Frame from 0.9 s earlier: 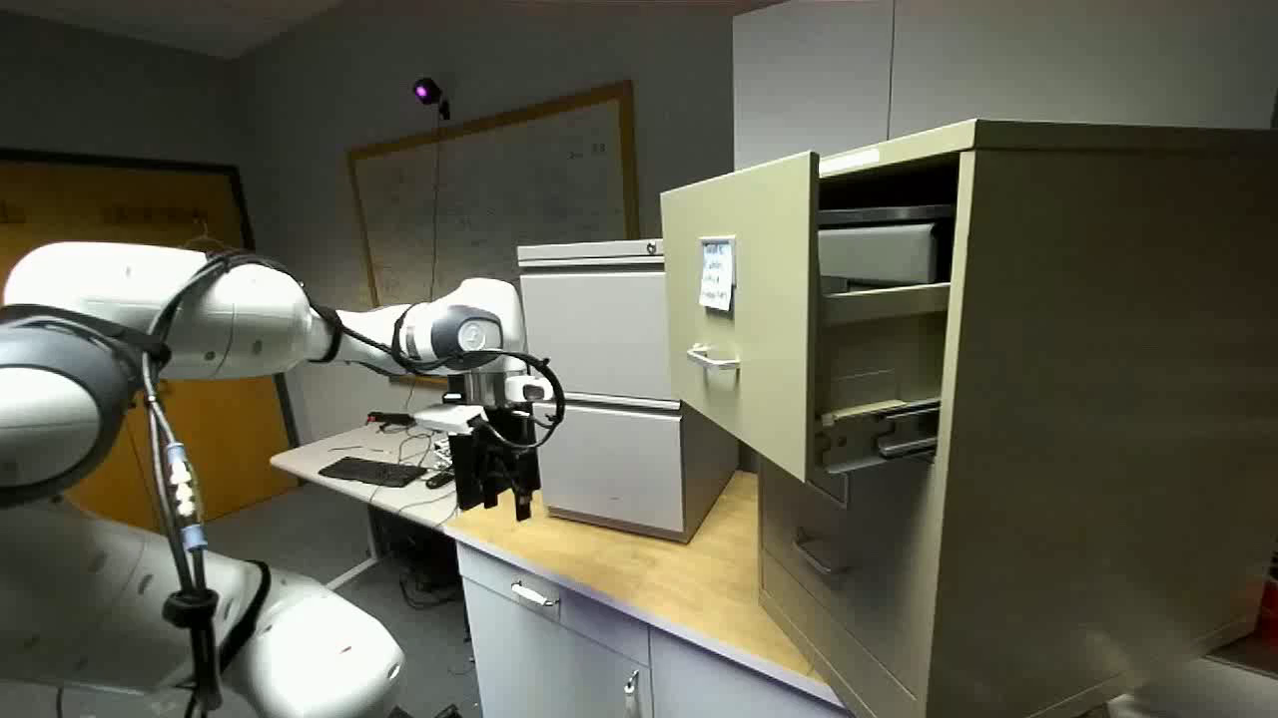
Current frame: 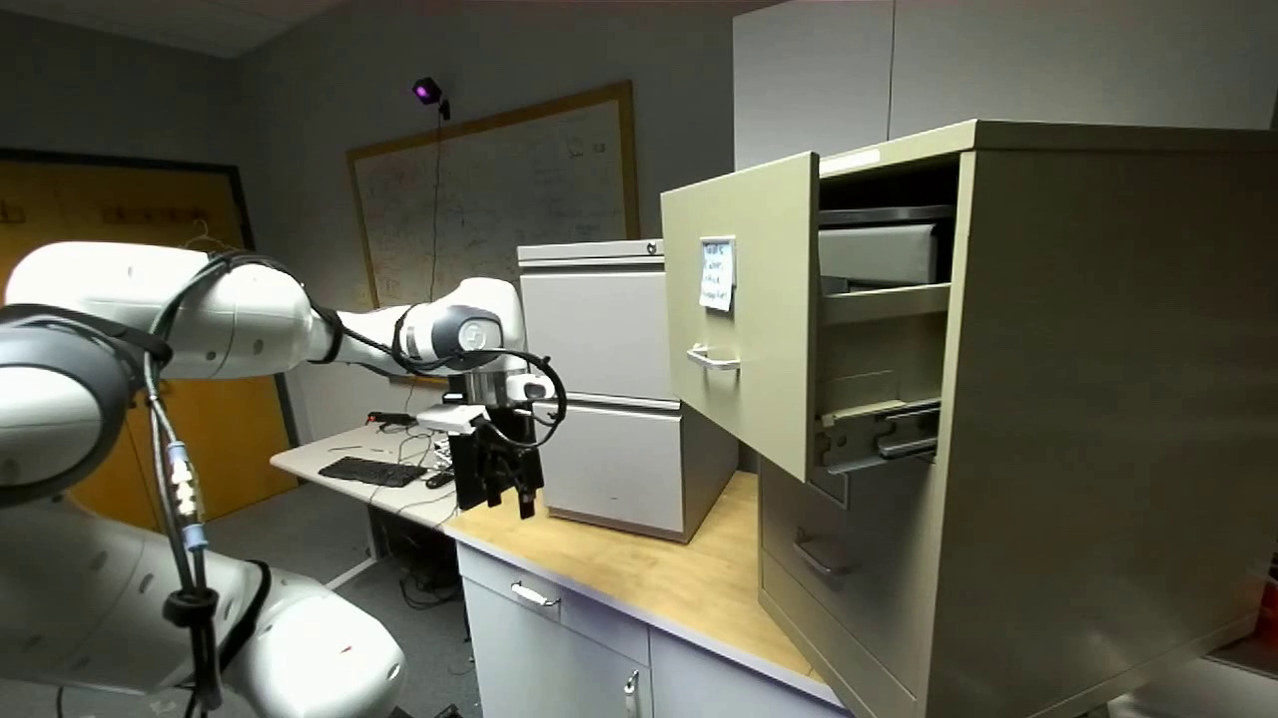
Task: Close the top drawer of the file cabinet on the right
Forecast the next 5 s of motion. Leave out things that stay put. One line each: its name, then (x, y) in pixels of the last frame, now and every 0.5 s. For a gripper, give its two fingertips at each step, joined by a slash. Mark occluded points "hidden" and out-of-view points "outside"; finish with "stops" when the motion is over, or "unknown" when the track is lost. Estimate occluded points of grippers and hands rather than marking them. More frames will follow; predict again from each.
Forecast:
beige file cabinet drawer with paper label: (791, 319) (791, 319) (791, 319) (791, 319) (791, 319) (791, 319) (795, 319) (806, 315) (831, 307) (841, 303) (850, 300)
gripper: (526, 516)/(495, 505) (541, 473)/(523, 473) (555, 410)/(555, 410) (610, 361)/(610, 361) (647, 338)/(647, 339) (671, 333)/(671, 333) (681, 335)/(681, 335) (698, 334)/(698, 334) (732, 332)/(732, 332) (753, 330)/(753, 330) (764, 329)/(763, 329)

